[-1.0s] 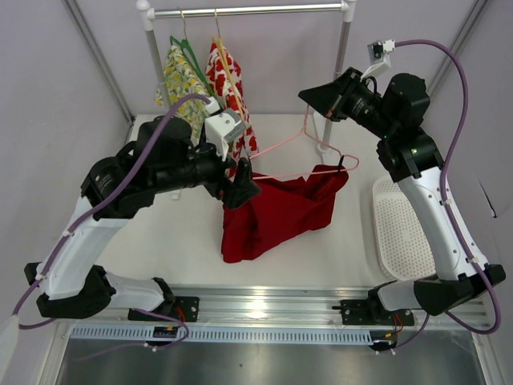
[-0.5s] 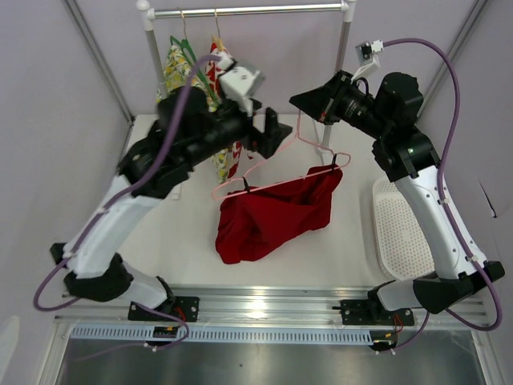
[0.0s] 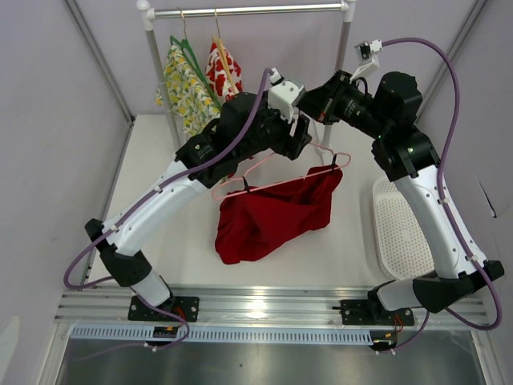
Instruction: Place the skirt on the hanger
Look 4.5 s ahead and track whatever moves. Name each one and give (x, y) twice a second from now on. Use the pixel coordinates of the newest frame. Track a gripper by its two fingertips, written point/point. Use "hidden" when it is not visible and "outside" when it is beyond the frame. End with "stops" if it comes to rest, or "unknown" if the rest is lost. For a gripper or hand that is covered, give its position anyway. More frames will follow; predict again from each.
red skirt: (275, 214) (275, 214) (273, 212) (269, 209) (267, 195) (277, 170) (291, 150) (272, 131) (270, 135) (270, 138)
pink clip hanger: (288, 160) (288, 159) (288, 155) (283, 151) (278, 136) (282, 100) (287, 76) (274, 71) stops
robot's left gripper: (290, 123)/(311, 138) (294, 128)/(304, 135) (303, 127)/(303, 127) (300, 123)/(300, 123) (287, 108)/(287, 108) (290, 62)/(290, 62) (286, 40)/(286, 40) (274, 31)/(274, 31) (277, 42)/(277, 42) (253, 30)/(279, 28)
robot's right gripper: (292, 99)/(292, 99) (293, 99)/(293, 99) (296, 96)/(296, 96) (293, 93)/(306, 94) (309, 98)/(334, 105) (327, 100)/(352, 110) (332, 106)/(359, 115) (332, 121)/(359, 129) stops

